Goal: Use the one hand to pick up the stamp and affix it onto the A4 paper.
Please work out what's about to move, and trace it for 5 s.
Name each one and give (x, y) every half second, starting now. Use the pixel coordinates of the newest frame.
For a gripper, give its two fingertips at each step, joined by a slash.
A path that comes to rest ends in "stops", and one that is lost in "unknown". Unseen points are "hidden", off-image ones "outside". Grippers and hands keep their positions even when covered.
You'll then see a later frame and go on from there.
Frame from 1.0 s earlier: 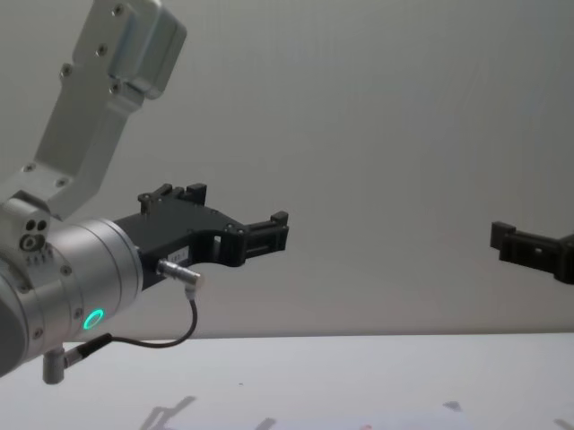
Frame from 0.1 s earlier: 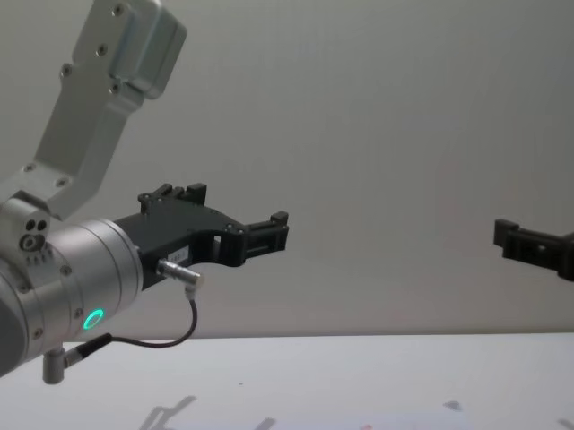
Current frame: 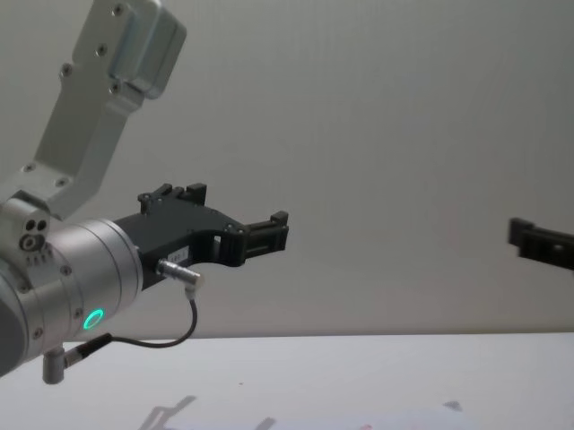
brown wooden stamp: hidden hidden hidden hidden hidden hidden hidden (572, 408) (525, 367) (455, 365) (409, 419)
right gripper: (514, 230)/(572, 205) outside outside outside outside outside outside outside (502, 352)/(522, 340) (445, 360)/(464, 349) (399, 418)/(417, 413)

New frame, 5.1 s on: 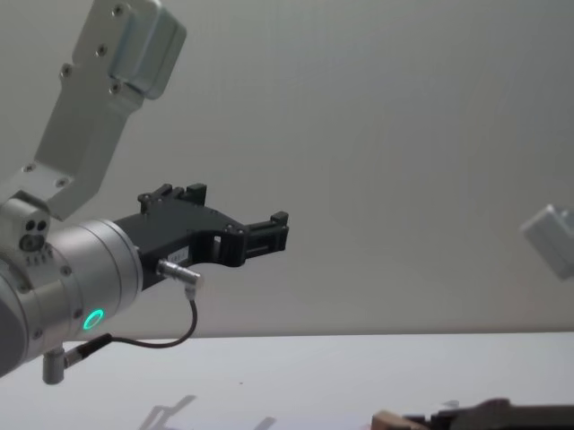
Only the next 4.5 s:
brown wooden stamp: (400, 428) (400, 412) (400, 394) hidden hidden hidden hidden hidden hidden hidden
right gripper: (390, 428)/(408, 426) (391, 411)/(407, 402) (391, 392)/(406, 379) outside outside outside outside outside outside outside

